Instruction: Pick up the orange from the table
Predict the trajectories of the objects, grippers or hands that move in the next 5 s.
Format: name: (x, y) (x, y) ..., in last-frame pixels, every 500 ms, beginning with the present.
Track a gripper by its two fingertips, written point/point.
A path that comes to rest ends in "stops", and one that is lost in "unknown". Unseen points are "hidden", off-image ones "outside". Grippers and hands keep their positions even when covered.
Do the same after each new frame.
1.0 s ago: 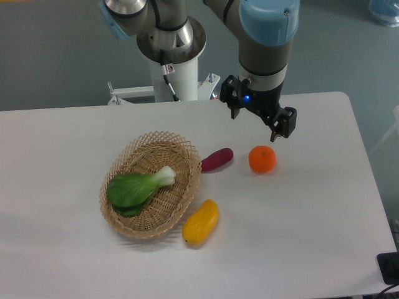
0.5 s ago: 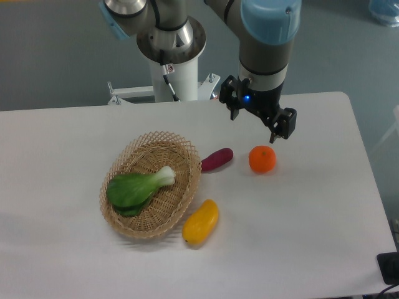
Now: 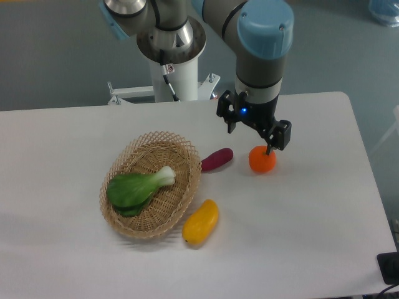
orange: (262, 159) (262, 159) (262, 159) (262, 159) (262, 159) (262, 159) (262, 159) (261, 158) (267, 157) (274, 155) (281, 153)
gripper: (268, 151)/(233, 131) (263, 156)/(238, 130) (275, 159)/(259, 132) (275, 163)/(258, 138) (272, 167)/(255, 142) (269, 167)/(253, 142) (269, 168)/(254, 143) (270, 166)/(255, 143) (271, 165)/(260, 147) (289, 165)/(275, 148) (299, 157)/(281, 137)

